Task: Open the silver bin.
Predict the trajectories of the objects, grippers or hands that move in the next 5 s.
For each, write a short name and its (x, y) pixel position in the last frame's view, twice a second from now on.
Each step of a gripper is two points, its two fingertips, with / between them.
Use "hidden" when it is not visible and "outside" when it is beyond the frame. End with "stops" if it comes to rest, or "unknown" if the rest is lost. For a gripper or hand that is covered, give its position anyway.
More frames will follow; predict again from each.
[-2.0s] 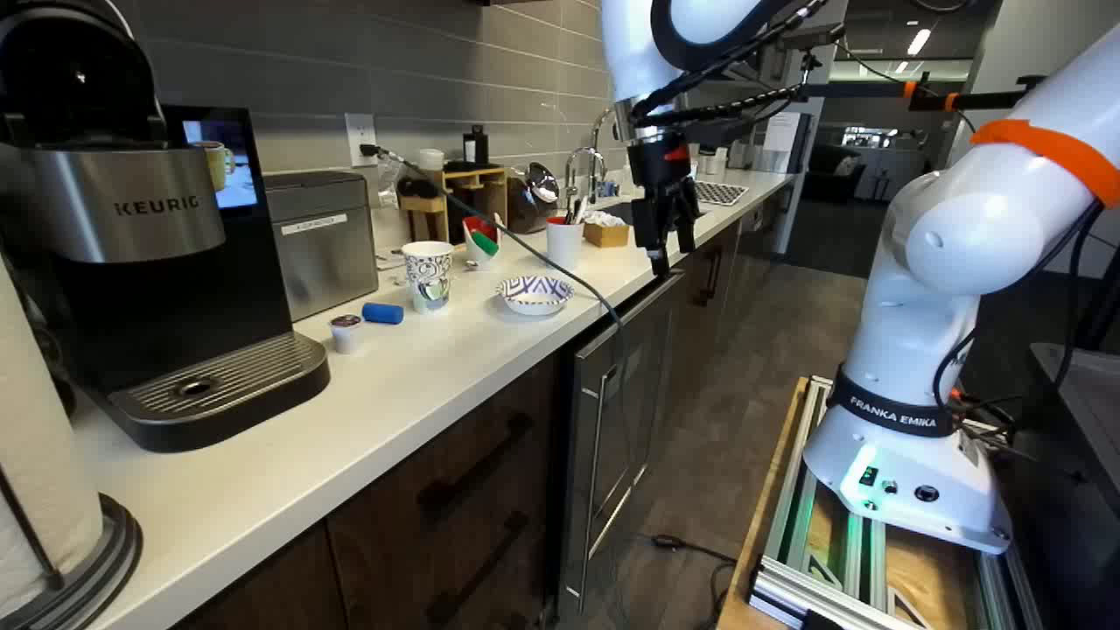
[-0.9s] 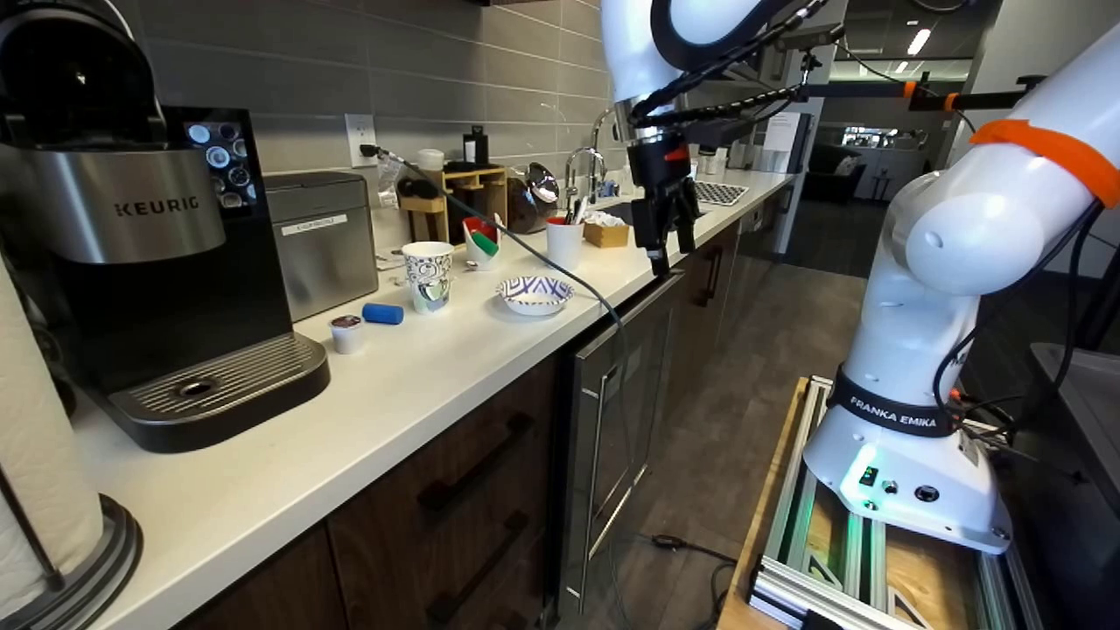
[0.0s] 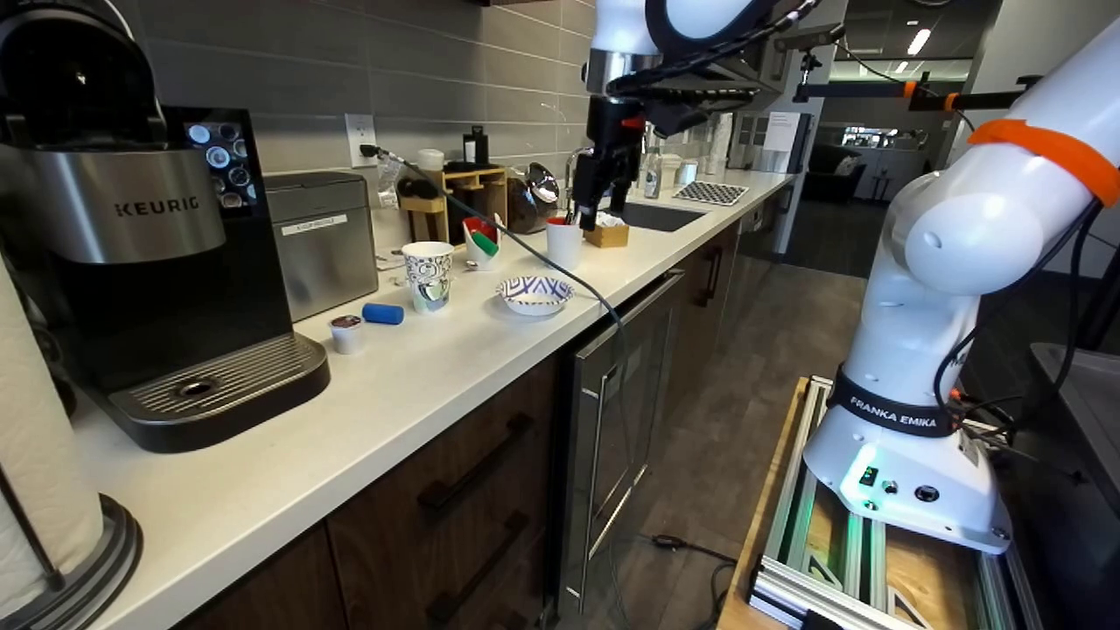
gripper: (614, 211)/(588, 228) (544, 126)/(524, 152) (462, 90)/(453, 130) (448, 84)/(441, 128) (389, 61)/(388, 118) (358, 120)/(376, 179) (337, 129)/(359, 188) (311, 119)/(332, 179) (296, 143)/(321, 199) (303, 134)/(325, 189) (300, 128)/(320, 183)

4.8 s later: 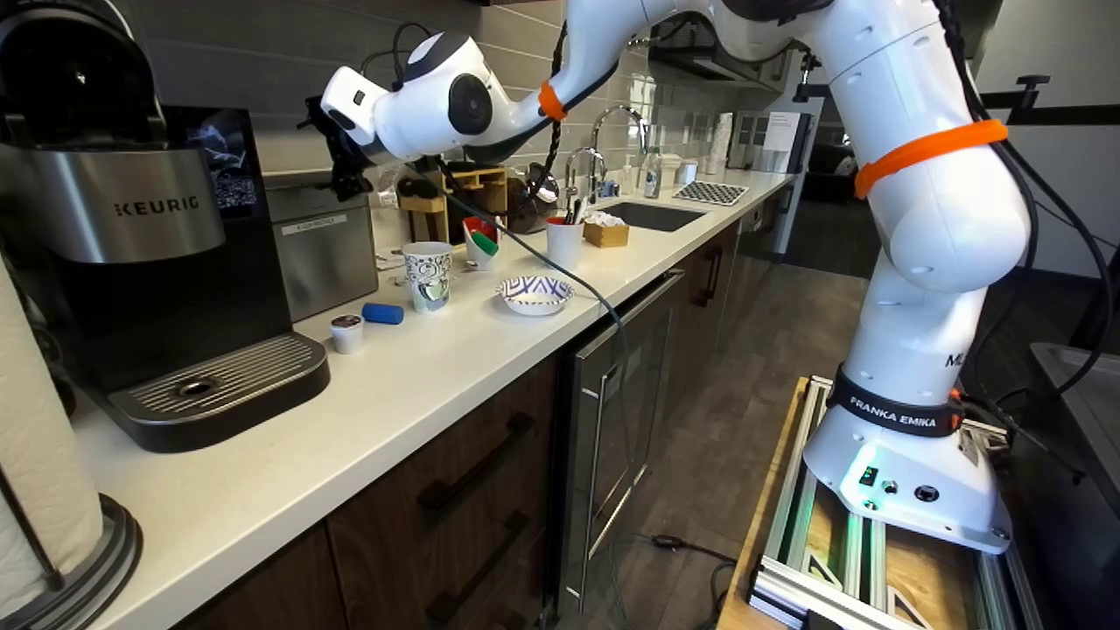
silver bin lid: (310, 177) (303, 166) (296, 156) (287, 149) (280, 145) stops
gripper: (300, 129)/(320, 184) (300, 117)/(318, 173) (294, 76)/(306, 135) (246, 63)/(260, 126) (254, 73)/(262, 132) (263, 60)/(264, 117) (264, 68)/(263, 123) (264, 68)/(259, 122) (281, 83)/(271, 132) (278, 12)/(265, 64) outside

